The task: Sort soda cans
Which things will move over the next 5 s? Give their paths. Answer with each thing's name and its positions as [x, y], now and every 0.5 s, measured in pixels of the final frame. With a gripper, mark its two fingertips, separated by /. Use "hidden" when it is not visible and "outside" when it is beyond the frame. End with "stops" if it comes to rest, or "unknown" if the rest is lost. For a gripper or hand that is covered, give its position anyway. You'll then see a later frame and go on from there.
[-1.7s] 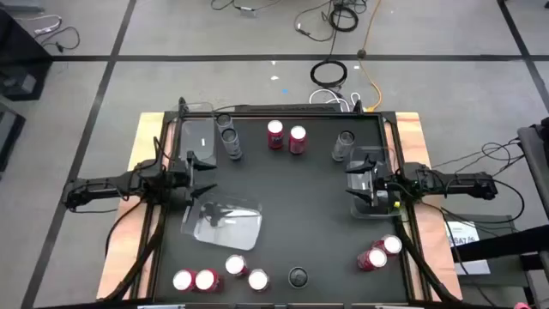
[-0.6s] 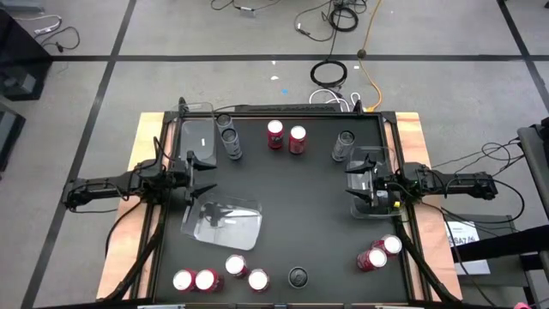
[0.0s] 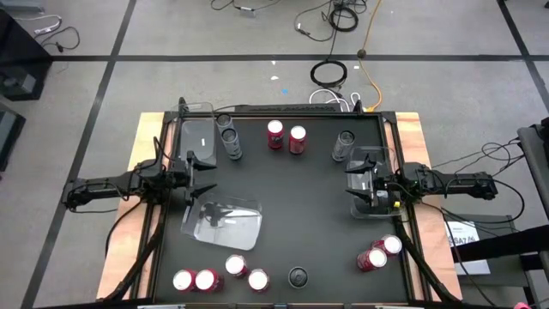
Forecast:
robot's left gripper: [217, 169]/[217, 186] [217, 169]/[217, 186] [217, 169]/[217, 186] [217, 169]/[217, 186] [217, 169]/[217, 186] [217, 168]/[215, 183] [213, 161]/[212, 176] [219, 161]/[218, 178] [206, 171]/[215, 182] [190, 188]/[202, 196] [181, 203]/[196, 209]

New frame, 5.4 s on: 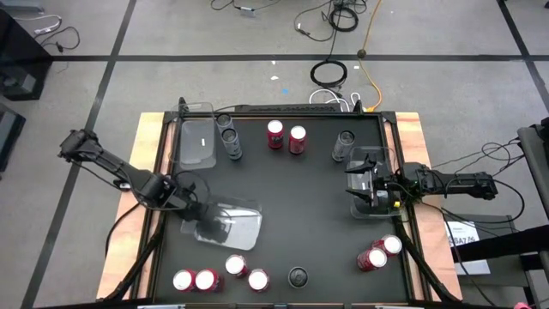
clear plastic container: [223, 221] [222, 221] [218, 221] [234, 206] [249, 191] [265, 177] [271, 183] [278, 189] [285, 196] [290, 201] [291, 199]
robot's left gripper: [186, 210]/[201, 215] [184, 213]/[194, 215] [190, 214]/[190, 214] [195, 209]/[195, 209] [211, 195]/[211, 195] [238, 163]/[238, 163] [259, 150]/[259, 150] [272, 157]/[272, 157] [290, 163]/[290, 163] [290, 168]/[290, 169] [298, 165]/[298, 167]

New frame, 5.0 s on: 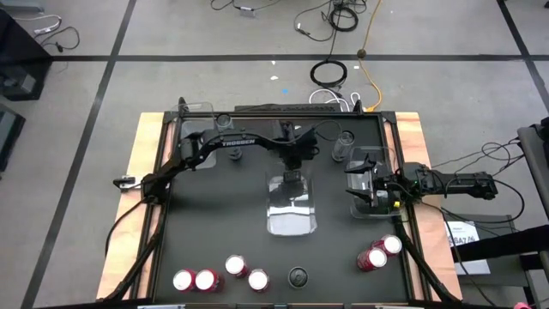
robot's left gripper: [298, 165]/[298, 167] [298, 159]/[299, 162] [276, 146]/[276, 149] [261, 143]/[261, 146] [237, 166]/[237, 168] [199, 153]/[200, 156] [198, 149]/[199, 152] [197, 146]/[200, 157] [202, 152]/[204, 163] [203, 156]/[204, 166] [202, 157]/[204, 166]

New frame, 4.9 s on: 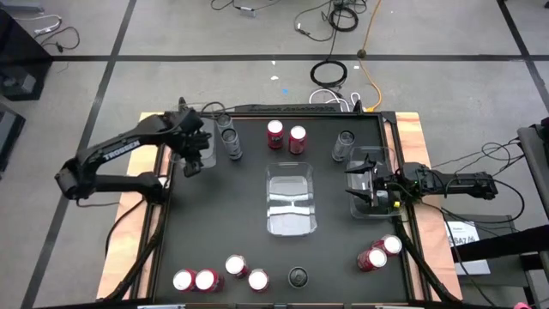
clear plastic container: [196, 136] [196, 136] [196, 136] [195, 135] [194, 145] [198, 167] [213, 180] [228, 193] [232, 192] [234, 199] [235, 199]
robot's left gripper: [201, 157]/[203, 166] [202, 154]/[204, 162] [203, 157]/[204, 161] [200, 161]/[200, 162] [203, 164]/[203, 165] [216, 197]/[216, 197] [238, 218]/[239, 218] [250, 221]/[250, 221] [244, 225]/[244, 225] [248, 234]/[248, 235] [247, 236]/[247, 237]

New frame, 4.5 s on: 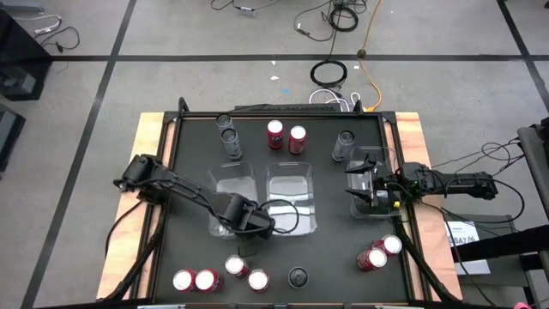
robot's left gripper: [248, 234]/[248, 235] [247, 236]/[247, 237] [247, 235]/[247, 236] [249, 235]/[249, 236] [249, 234]/[249, 238] [250, 233]/[250, 238] [253, 230]/[253, 235] [261, 211]/[261, 216] [242, 190]/[241, 195] [222, 178]/[222, 182] [215, 169]/[215, 173]

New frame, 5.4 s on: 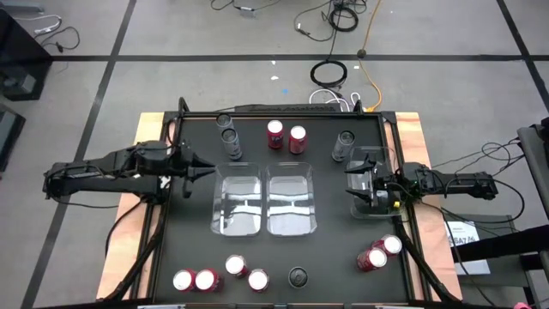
clear plastic container: [374, 182] [374, 182] [374, 182] [374, 182] [374, 182] [372, 183] [368, 184] [364, 186] [349, 193] [344, 196] [345, 197]
robot's right gripper: [345, 190]/[344, 173] [345, 190]/[344, 172] [353, 162]/[357, 148] [357, 149]/[368, 143] [342, 178]/[358, 178] [341, 185]/[353, 185] [344, 190]/[348, 190] [338, 193]/[338, 193] [324, 200]/[324, 200] [318, 204]/[318, 204] [317, 206]/[320, 206]

